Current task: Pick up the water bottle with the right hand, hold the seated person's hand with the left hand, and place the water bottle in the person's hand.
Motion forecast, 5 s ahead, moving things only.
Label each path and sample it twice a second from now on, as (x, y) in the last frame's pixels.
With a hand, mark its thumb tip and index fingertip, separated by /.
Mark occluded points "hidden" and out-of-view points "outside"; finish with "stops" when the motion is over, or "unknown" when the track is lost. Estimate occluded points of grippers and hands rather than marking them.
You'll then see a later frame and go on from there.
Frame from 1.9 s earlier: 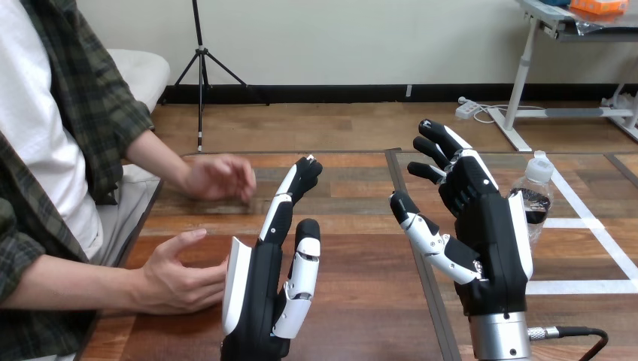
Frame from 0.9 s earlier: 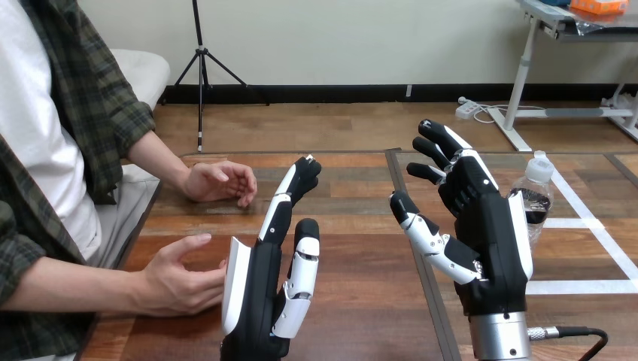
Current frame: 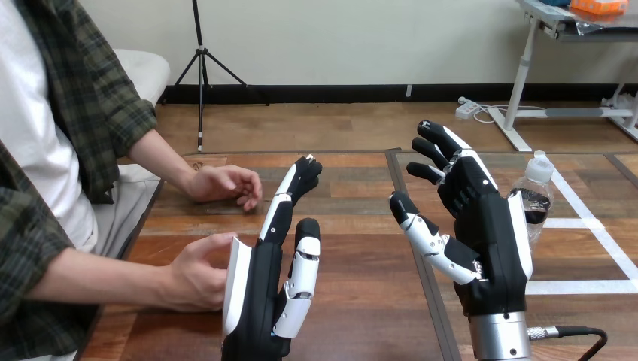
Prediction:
right robot hand: (394, 196)/(422, 125) (392, 198)/(424, 124) (406, 195)/(454, 110) (436, 168)/(504, 77) (460, 152)/(549, 61) (473, 151)/(566, 68) (486, 151)/(582, 74) (493, 151)/(589, 82) (494, 152)/(589, 91) (496, 152)/(588, 100) (492, 159)/(575, 115)
human hand (person's right) on the left: (235, 236)/(249, 267) (242, 237)/(254, 266) (240, 238)/(253, 267) (237, 235)/(250, 266) (236, 237)/(249, 266) (236, 238)/(249, 267) (236, 240)/(248, 267) (239, 240)/(250, 267) (243, 239)/(252, 267) (246, 238)/(255, 266) (254, 236)/(260, 265)
human hand (person's left) on the right: (233, 186)/(260, 194) (243, 173)/(269, 186) (248, 180)/(273, 191) (244, 185)/(271, 194) (241, 187)/(269, 195) (240, 187)/(268, 196) (240, 188)/(268, 197) (239, 187)/(267, 198) (239, 183)/(266, 198) (239, 180)/(265, 198) (240, 176)/(266, 197)

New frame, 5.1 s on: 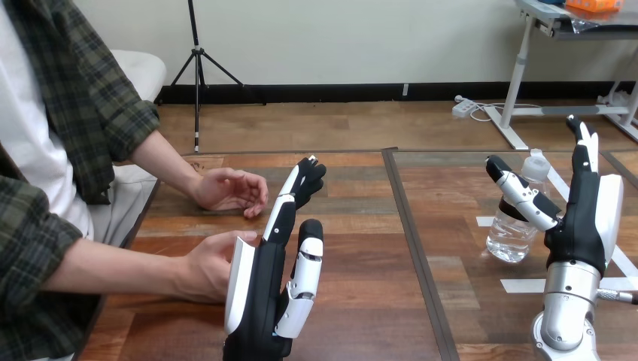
right robot hand: (490, 161)/(571, 119) (490, 162)/(568, 125) (490, 165)/(567, 130) (487, 172)/(565, 137) (485, 180)/(566, 143) (482, 180)/(564, 142) (478, 179)/(561, 137) (476, 180)/(558, 133) (474, 181)/(554, 132) (472, 183)/(547, 134) (469, 186)/(540, 138)
human hand (person's right) on the left: (255, 235)/(261, 265) (247, 234)/(257, 264) (243, 234)/(254, 263) (240, 234)/(252, 262) (235, 232)/(250, 261) stops
human hand (person's left) on the right: (240, 175)/(266, 196) (246, 170)/(269, 192) (245, 178)/(269, 195) (244, 188)/(268, 197) (242, 190)/(266, 199) stops

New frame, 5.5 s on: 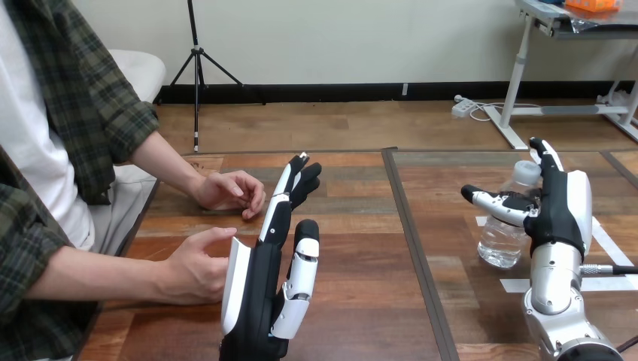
clear water bottle: (510, 216) (503, 215) (498, 214) (498, 214) (494, 213) (494, 213) (493, 213) (489, 213) (486, 213) (482, 212) (478, 212)
left robot hand: (307, 223)/(304, 155) (307, 223)/(303, 155) (309, 224)/(305, 156) (308, 225)/(304, 158) (309, 227)/(304, 160) (311, 229)/(307, 162) (309, 233)/(305, 166) (309, 234)/(305, 167) (308, 235)/(305, 168) (305, 235)/(302, 168) (301, 234)/(296, 167)
right robot hand: (466, 189)/(533, 141) (460, 192)/(529, 140) (456, 193)/(529, 141) (458, 194)/(528, 145) (454, 199)/(521, 149) (453, 205)/(519, 154) (452, 208)/(518, 160) (450, 211)/(515, 166) (448, 213)/(512, 172) (446, 214)/(508, 177) (444, 213)/(503, 181)

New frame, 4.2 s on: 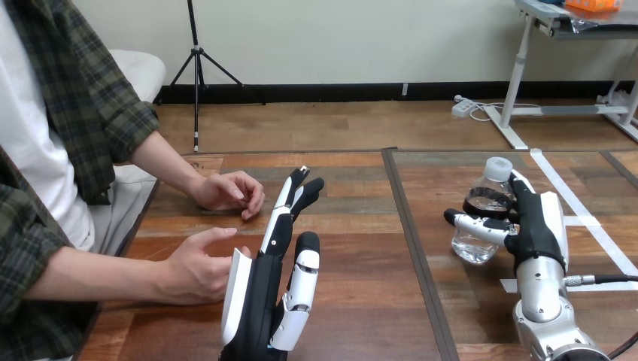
clear water bottle: (484, 212) (481, 212) (477, 212) (477, 212) (477, 212) (473, 212) (470, 211) (467, 210) stops
left robot hand: (308, 235)/(305, 169) (304, 234)/(300, 168) (299, 233)/(294, 167) (300, 233)/(294, 167) (300, 233)/(294, 167) (299, 233)/(293, 167) (297, 233)/(291, 167) (296, 233)/(290, 167) (294, 233)/(288, 167) stops
right robot hand: (448, 214)/(511, 175) (446, 213)/(506, 178) (444, 212)/(501, 182) (443, 216)/(501, 185) (442, 219)/(499, 187) (441, 213)/(500, 188) (441, 206)/(500, 188) (443, 198)/(499, 188) (450, 187)/(497, 182) (454, 183)/(495, 181) (457, 181)/(493, 183)

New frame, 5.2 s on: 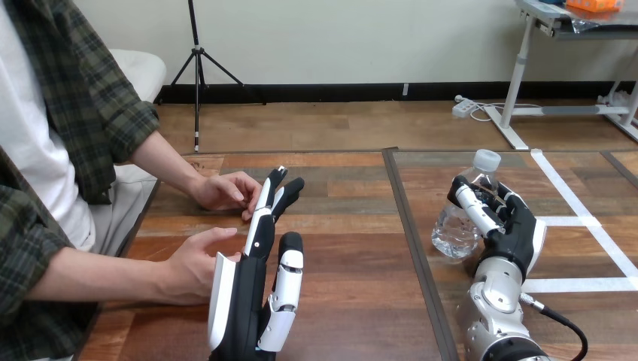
clear water bottle: (466, 206) (463, 207) (458, 207) (456, 207) (458, 204) (456, 199) (454, 193) (450, 192) (444, 191) (435, 189) (425, 188)
left robot hand: (291, 235)/(282, 168) (292, 236)/(283, 170) (292, 236)/(283, 169) (291, 236)/(283, 169) (292, 236)/(286, 170) (291, 236)/(287, 171) (289, 235)/(286, 171) (290, 233)/(288, 169) (296, 240)/(292, 172) (312, 260)/(298, 179) (327, 279)/(304, 186)
right robot hand: (458, 180)/(491, 183) (454, 182)/(485, 180) (449, 182)/(479, 181) (445, 182)/(478, 180) (445, 181)/(480, 175) (443, 177)/(479, 168) (441, 174)/(477, 162) (436, 173)/(472, 158) (429, 173)/(466, 155) (419, 173)/(456, 151) (408, 173)/(446, 147)

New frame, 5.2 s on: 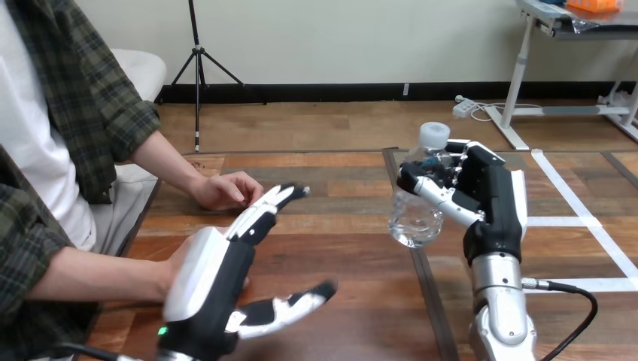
clear water bottle: (422, 187) (407, 193) (391, 198) (383, 199) (383, 198) (381, 201) stops
left robot hand: (333, 287)/(307, 189) (293, 303)/(277, 202) (249, 316)/(242, 211) (216, 315)/(210, 213) (193, 314)/(186, 216) (175, 326)/(170, 231) (173, 333)/(173, 238) (176, 318)/(183, 226) (179, 312)/(184, 222) (183, 301)/(191, 215) (191, 295)/(198, 229)
right robot hand: (404, 174)/(442, 146) (388, 180)/(424, 148) (370, 187)/(404, 152) (362, 191)/(396, 151) (361, 189)/(395, 150) (359, 192)/(393, 152) (357, 195)/(391, 154) stops
human hand (person's right) on the left: (236, 230)/(247, 249) (238, 230)/(248, 249) (239, 229)/(249, 248) (239, 229)/(249, 247) (240, 229)/(250, 247) (244, 230)/(253, 247) (247, 229)/(256, 245) (260, 224)/(269, 238) (265, 223)/(274, 237) (270, 212)/(281, 226) (276, 219)/(286, 230)

